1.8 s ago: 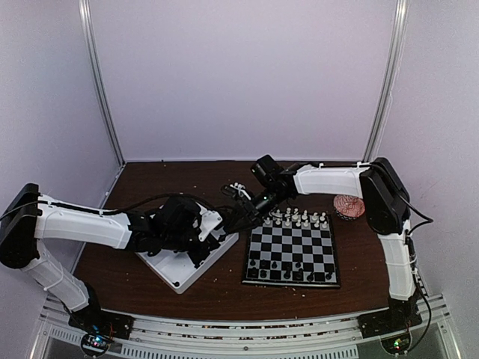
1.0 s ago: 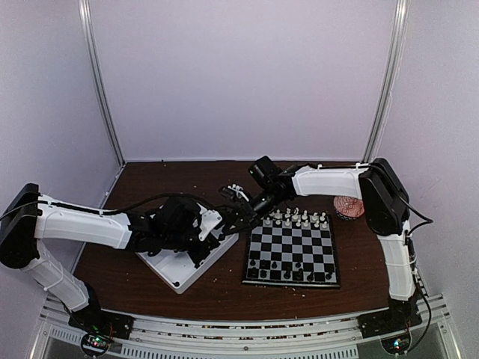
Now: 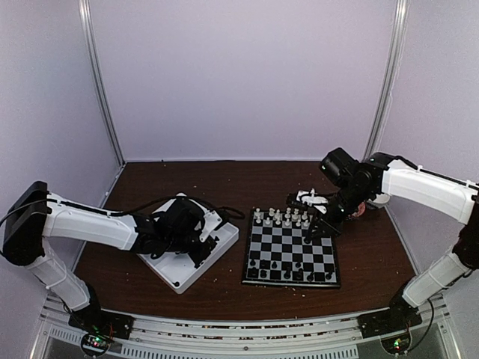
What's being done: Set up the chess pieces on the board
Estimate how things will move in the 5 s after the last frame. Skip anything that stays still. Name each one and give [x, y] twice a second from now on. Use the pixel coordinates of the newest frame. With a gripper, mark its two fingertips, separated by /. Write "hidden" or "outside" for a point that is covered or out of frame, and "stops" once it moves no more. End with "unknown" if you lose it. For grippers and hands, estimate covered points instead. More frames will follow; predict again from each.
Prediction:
black chess pawn: [308, 240] [287, 258] [275, 267] hidden hidden [275, 259] [274, 241] [264, 237] hidden hidden hidden
left gripper: [196, 268]/[203, 262] [195, 267]/[202, 262] [194, 267]/[201, 261] [193, 266]/[200, 261] [193, 266]/[200, 260] [193, 264]/[199, 259] [217, 251]/[221, 247] [239, 243]/[242, 238] [244, 245]/[247, 241] stops
right gripper: [305, 239]/[309, 240] [286, 257]/[289, 258] [274, 268]/[278, 269] [273, 269]/[277, 270] [272, 269]/[276, 271] [272, 263]/[276, 265] [272, 240]/[275, 242] [263, 236]/[266, 239] [253, 243]/[257, 246] [251, 247]/[254, 250] [251, 250]/[254, 253]

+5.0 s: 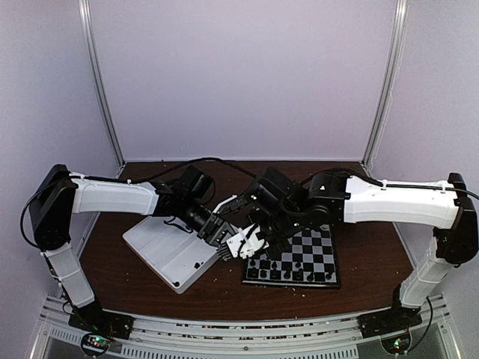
black chess pawn: hidden hidden [267, 217] [267, 221] [267, 219] [267, 218] [274, 214] [287, 213] hidden hidden hidden
left gripper: [245, 248]/[249, 244] [238, 245]/[241, 240] [239, 215]/[240, 212] [258, 203]/[259, 201] [262, 209]/[263, 206] [266, 215]/[267, 211] [273, 214]/[274, 212] [287, 214]/[289, 211] [289, 233]/[292, 231] [290, 255]/[294, 253] [292, 266]/[296, 266]
right gripper: [251, 251]/[254, 254] [258, 258]/[262, 261] [266, 215]/[269, 219] [266, 219]/[269, 223] [265, 219]/[268, 223] [265, 219]/[268, 223] [268, 223]/[273, 227] [325, 216]/[333, 221] [335, 215]/[343, 220] [338, 214]/[345, 219] [339, 214]/[346, 219]

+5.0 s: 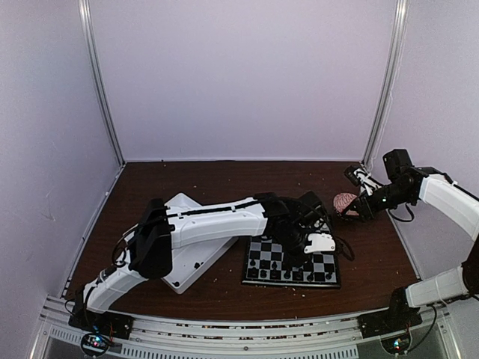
left gripper: [292, 266]/[296, 266] [292, 267]/[296, 267] [292, 268]/[296, 267] [291, 269]/[295, 268] [290, 269]/[295, 268] [290, 269]/[295, 268] [284, 271]/[293, 271] [283, 238]/[293, 235] [238, 212]/[247, 207] [210, 242]/[220, 239] [182, 272]/[193, 271]
right gripper: [339, 214]/[346, 219] [339, 215]/[346, 220] [339, 216]/[346, 221] [339, 216]/[346, 221] [339, 216]/[346, 221] [339, 216]/[346, 221] [339, 216]/[346, 221] [341, 218]/[348, 223] [333, 250]/[339, 253] [325, 246]/[330, 249] [317, 242]/[322, 245]

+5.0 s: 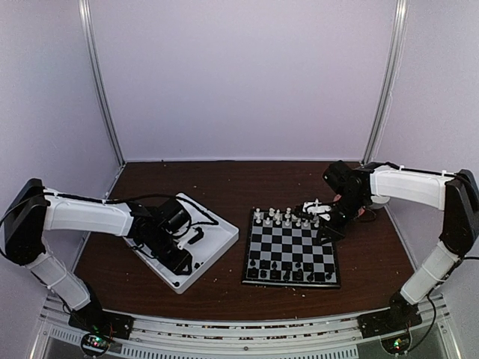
left gripper: [180, 274]/[191, 273] [189, 266]/[202, 264] [190, 261]/[201, 258] [195, 266]/[205, 261] [193, 268]/[204, 264] [187, 272]/[203, 268] [174, 250]/[189, 241] [185, 259]/[202, 258] [190, 259]/[204, 259] [191, 259]/[204, 261] [195, 261]/[204, 262]
right gripper: [317, 242]/[321, 245] [316, 242]/[320, 245] [316, 243]/[320, 246] [315, 243]/[320, 246] [314, 244]/[319, 247] [313, 245]/[317, 248] [312, 245]/[317, 248] [312, 244]/[317, 247] [312, 244]/[317, 247] [309, 238]/[313, 241] [306, 238]/[311, 241]

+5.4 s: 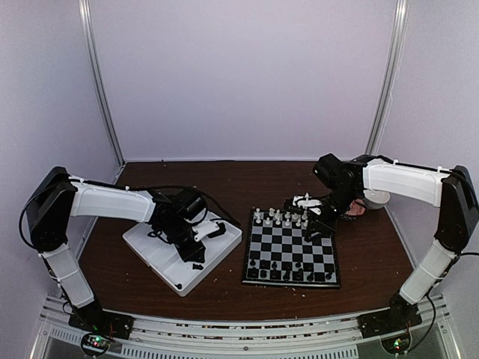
black chess pawn: [202, 260] [210, 255] [248, 241] [260, 245] [262, 254] [262, 254] [262, 254] [262, 254] [262, 254] [263, 253] [285, 240]
left gripper: [198, 262]/[204, 262] [208, 256]/[212, 256] [246, 241]/[250, 239] [259, 244]/[263, 242] [260, 252]/[266, 250] [254, 243]/[263, 241] [206, 210]/[214, 204] [198, 206]/[205, 199] [199, 206]/[206, 198] stops
right gripper: [305, 239]/[309, 242] [306, 239]/[310, 242] [315, 239]/[320, 242] [318, 239]/[323, 242] [319, 239]/[323, 242] [313, 236]/[319, 239] [273, 242]/[278, 245] [258, 252]/[264, 256] [259, 253]/[263, 256] [260, 252]/[264, 254] [283, 240]/[287, 242]

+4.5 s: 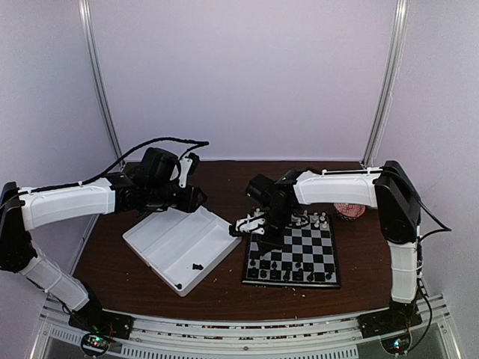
black chess pawn: [261, 254] [283, 239] [322, 254] [319, 263] stops
left gripper: [200, 205]/[207, 197] [201, 207]/[208, 200] [203, 213]/[210, 206] [203, 213]/[210, 206] [203, 213]/[210, 206] [203, 214]/[210, 206] [191, 248]/[202, 244] [180, 263]/[191, 263] [187, 270]/[196, 269] [193, 272]/[200, 270] [194, 272]/[201, 270]
right gripper: [259, 253]/[263, 255] [281, 239]/[284, 241] [320, 253]/[324, 256] [317, 262]/[320, 265] [317, 265]/[321, 268] [316, 265]/[323, 268] [322, 246]/[328, 249] [319, 250]/[325, 253] stops

